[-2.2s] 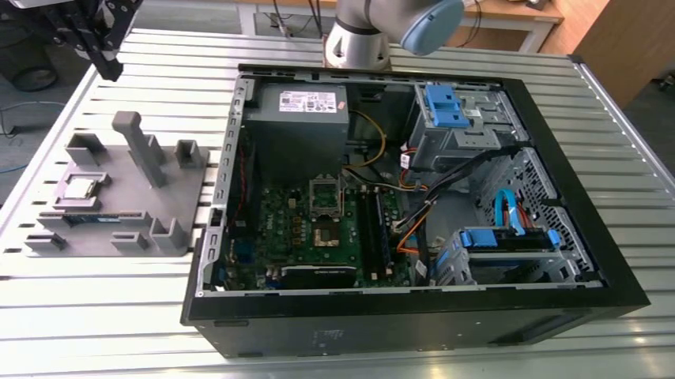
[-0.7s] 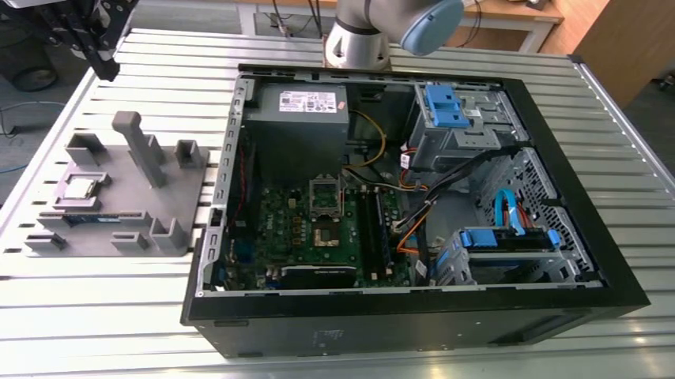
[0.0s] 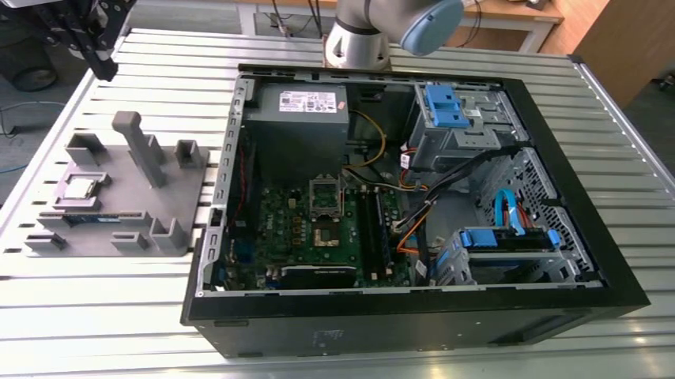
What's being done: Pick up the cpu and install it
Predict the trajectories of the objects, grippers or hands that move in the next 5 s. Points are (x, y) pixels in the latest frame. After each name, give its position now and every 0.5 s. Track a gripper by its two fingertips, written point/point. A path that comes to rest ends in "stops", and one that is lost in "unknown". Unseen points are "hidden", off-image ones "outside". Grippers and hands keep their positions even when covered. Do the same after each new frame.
gripper: (111, 86)/(110, 86) (108, 86)/(108, 86) (107, 86)/(106, 86) (106, 86)/(105, 86) (104, 86)/(104, 86) (103, 86)/(102, 86) (100, 86)/(100, 86) (98, 86)/(97, 86) (96, 86)/(95, 86) (93, 86)/(92, 86) (89, 86)/(88, 86)

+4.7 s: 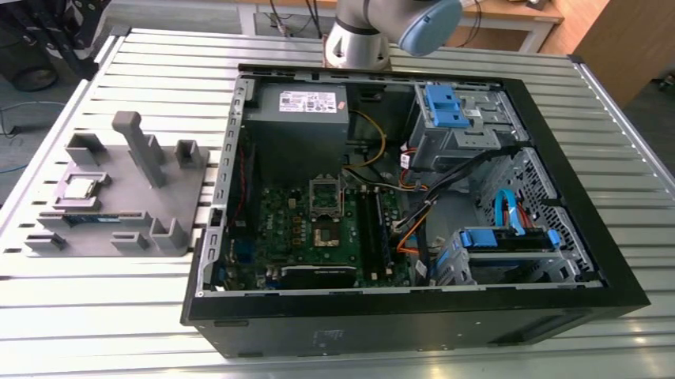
gripper: (91, 86)/(91, 86) (87, 86)/(87, 86) (83, 86)/(82, 86) (78, 87)/(77, 87) (73, 87)/(72, 87) (68, 88)/(67, 88) (64, 91)/(63, 91) (60, 96)/(60, 96) (59, 101)/(58, 101) (61, 106)/(60, 106) (61, 109)/(61, 109)

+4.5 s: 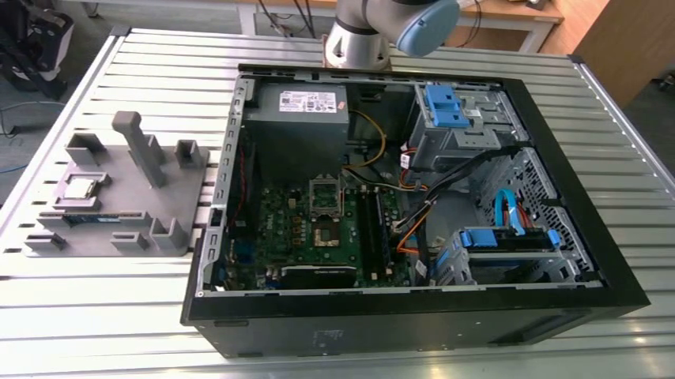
gripper: (61, 106)/(60, 106) (61, 109)/(61, 109) (62, 110)/(61, 110) (63, 113)/(63, 113) (64, 114)/(63, 114) stops

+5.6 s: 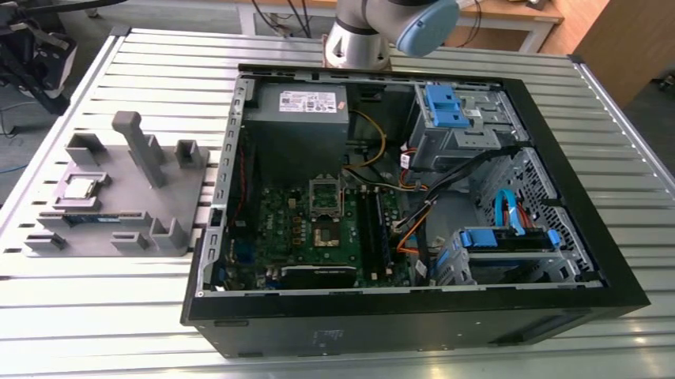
gripper: (65, 122)/(64, 122) (65, 124)/(65, 124) (66, 126)/(65, 126) (66, 127)/(66, 127) (66, 128)/(66, 128) (66, 129)/(66, 129) (65, 131)/(65, 131) (65, 132)/(64, 132) (64, 133)/(64, 133) (64, 136)/(64, 136) (63, 139)/(63, 139)

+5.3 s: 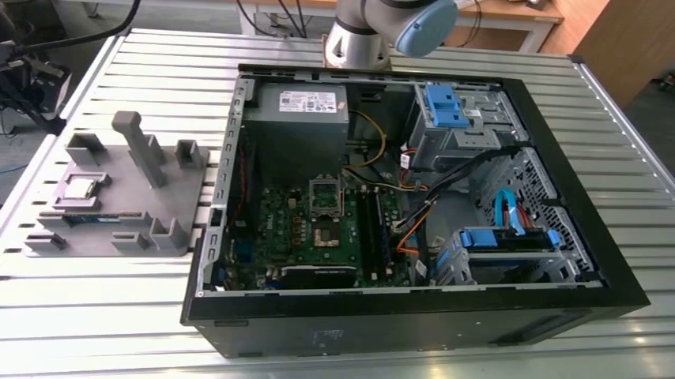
gripper: (62, 141)/(62, 141) (61, 145)/(61, 145) (61, 148)/(60, 148) (61, 151)/(60, 151) (60, 154)/(60, 154) (61, 158)/(61, 158) (63, 162)/(62, 162) (64, 166)/(64, 166) (67, 170)/(66, 170) stops

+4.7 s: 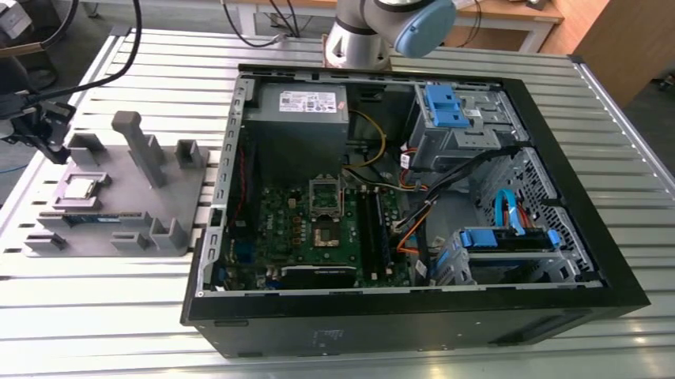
gripper: (67, 171)/(67, 171) (65, 172)/(64, 172) (62, 172)/(62, 172) (63, 173)/(63, 173) (65, 176)/(64, 176) (66, 180)/(66, 180) (69, 183)/(68, 183) (70, 185)/(70, 185) stops

